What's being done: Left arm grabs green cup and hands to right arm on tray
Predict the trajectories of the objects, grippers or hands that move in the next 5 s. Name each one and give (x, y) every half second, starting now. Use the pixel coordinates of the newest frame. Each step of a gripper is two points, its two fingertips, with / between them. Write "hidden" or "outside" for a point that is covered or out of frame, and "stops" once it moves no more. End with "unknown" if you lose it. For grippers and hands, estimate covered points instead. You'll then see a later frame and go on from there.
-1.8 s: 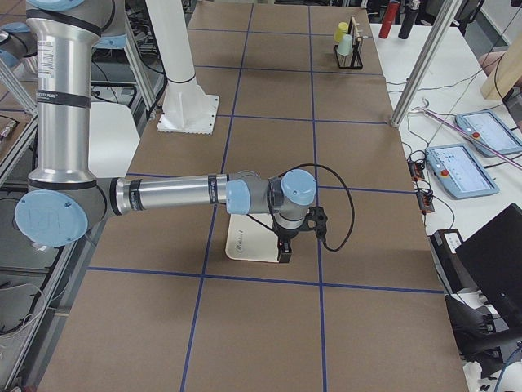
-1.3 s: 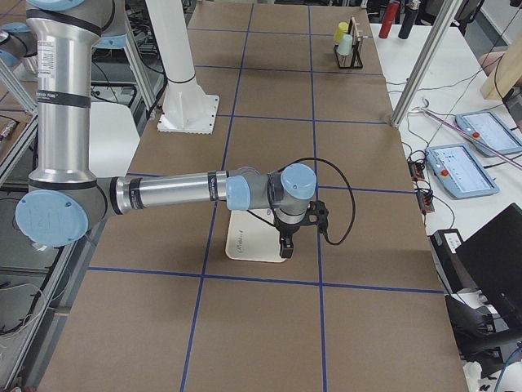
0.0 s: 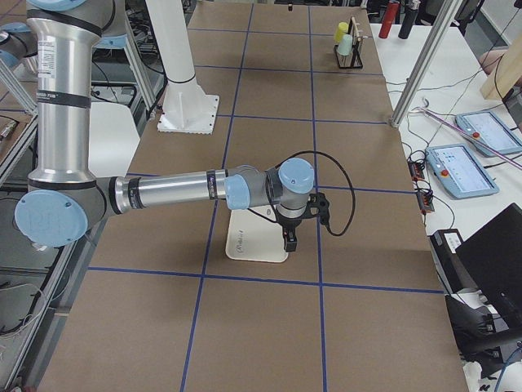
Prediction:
robot's left gripper: (290, 7)/(289, 13) (306, 20)/(304, 27) (326, 30)/(325, 38) (332, 31)/(332, 40) (334, 32)/(334, 41) (336, 36)/(336, 45) (336, 38)/(336, 47) (339, 39)/(340, 48) (342, 39)/(342, 48) stops
robot's right gripper: (283, 222)/(287, 248) (287, 217)/(293, 242) (290, 215)/(296, 240) (291, 214)/(297, 238) (291, 212)/(297, 237) stops

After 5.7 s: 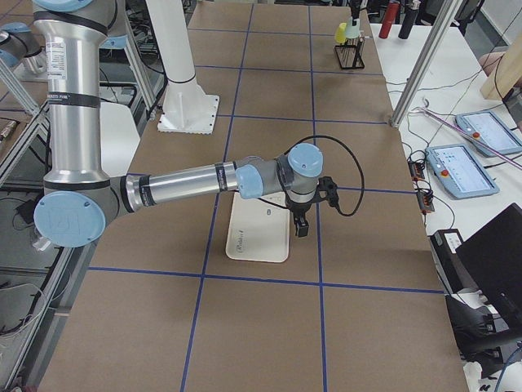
pale green cup: (352, 29) (335, 32) (317, 35) (300, 37) (292, 34) (287, 31) (285, 27) (280, 29) (277, 31) (275, 33) (274, 35)
robot's left gripper: (349, 20)/(350, 26) (336, 14)/(337, 18) (312, 28)/(315, 30) (296, 37)/(302, 34) (288, 36)/(297, 27) (278, 32)/(287, 19) (279, 31)/(288, 17) (275, 33)/(284, 20) (270, 35)/(280, 23) stops
robot's right gripper: (291, 209)/(298, 233) (295, 202)/(302, 226) (305, 162)/(307, 184) (308, 112)/(305, 135) (295, 76)/(291, 100) (285, 50)/(279, 75) (277, 40)/(270, 63) (275, 36)/(268, 58) (276, 35)/(269, 57) (274, 35)/(268, 55) (271, 35)/(267, 50)

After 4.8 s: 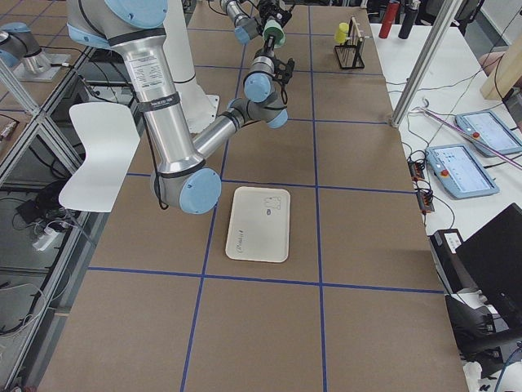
pale green cup: (274, 34) (273, 35) (272, 37) (271, 39) (273, 78) (279, 122) hidden hidden hidden hidden (255, 216)
robot's left gripper: (269, 38)/(278, 25) (268, 39)/(278, 27) (266, 41)/(280, 24) (269, 39)/(283, 21) (286, 41)/(299, 23) (301, 40)/(311, 28) (304, 42)/(312, 38) (303, 43)/(310, 43) stops
robot's right gripper: (272, 35)/(267, 51) (269, 39)/(267, 45) (269, 41)/(268, 42) (269, 46)/(268, 47) (270, 84)/(270, 84) (280, 130)/(280, 131) (273, 178)/(273, 179) (260, 213)/(260, 214) (252, 219)/(251, 220) stops

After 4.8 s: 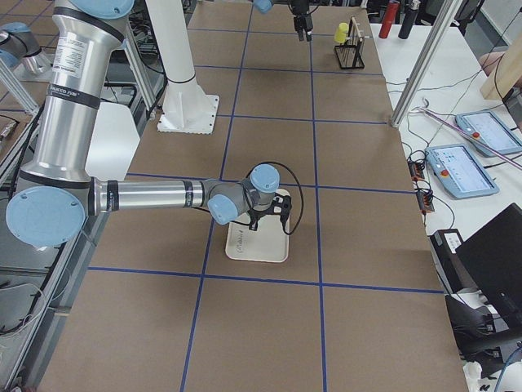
robot's left gripper: (302, 43)/(308, 43) (302, 43)/(308, 43) (303, 38)/(309, 38) (302, 19)/(303, 25) outside/(291, 7) outside outside stops
robot's right gripper: (253, 221)/(253, 222) (256, 220)/(255, 225) (265, 200)/(261, 222) (278, 192)/(273, 217) (283, 200)/(279, 226) (281, 210)/(281, 238) (277, 217)/(279, 245) (280, 221)/(283, 249) (278, 226)/(281, 253) (277, 232)/(279, 258) (278, 232)/(281, 258)

